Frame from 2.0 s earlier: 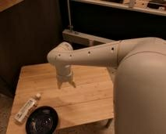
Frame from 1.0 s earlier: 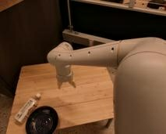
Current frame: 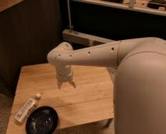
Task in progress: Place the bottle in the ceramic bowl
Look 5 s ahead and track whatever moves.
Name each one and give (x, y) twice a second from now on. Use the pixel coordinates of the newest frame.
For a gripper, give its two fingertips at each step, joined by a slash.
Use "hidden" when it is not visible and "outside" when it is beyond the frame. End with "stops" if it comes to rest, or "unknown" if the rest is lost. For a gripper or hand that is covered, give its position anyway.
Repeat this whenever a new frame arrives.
robot's right gripper: (59, 88)/(75, 86) (59, 88)/(75, 86) (56, 80)/(72, 81) (56, 78)/(71, 83) (57, 78)/(72, 83) (57, 78)/(72, 83) (56, 81)/(72, 83) (54, 88)/(68, 84) (52, 92)/(63, 84) (50, 93)/(59, 83) (49, 96)/(50, 81)

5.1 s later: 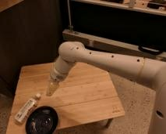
robot's right gripper: (48, 96)/(49, 81) (48, 96)/(48, 81) (49, 97)/(39, 83) (50, 97)/(36, 86) (48, 98)/(34, 88) (51, 101)/(39, 90) (51, 99)/(39, 89) (49, 97)/(38, 89) (47, 96)/(37, 87) (45, 96)/(36, 87) (42, 98)/(33, 89)

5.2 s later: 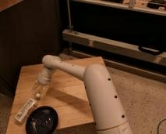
clear plastic bottle with white label: (27, 109) (27, 109) (27, 109) (26, 109) (24, 109) (24, 110) (25, 110) (27, 107) (31, 100) (32, 102) (31, 110)
robot's right gripper: (41, 99)/(32, 90) (39, 101)/(30, 92) (40, 103)/(30, 94) (36, 104)/(26, 96) (32, 106)/(22, 98) (29, 106)/(23, 102) (27, 105)/(26, 104) (28, 100)/(27, 100) (34, 92)/(33, 91) (34, 97)/(33, 96) (35, 104)/(28, 100)

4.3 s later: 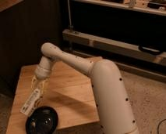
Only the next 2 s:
clear plastic bottle with white label: (33, 99) (31, 107) (32, 114) (34, 122) (36, 128)
robot's right gripper: (35, 93)/(34, 93) (33, 101)/(30, 99) (41, 110)/(27, 101) (48, 123)/(32, 112) (51, 126)/(38, 113)

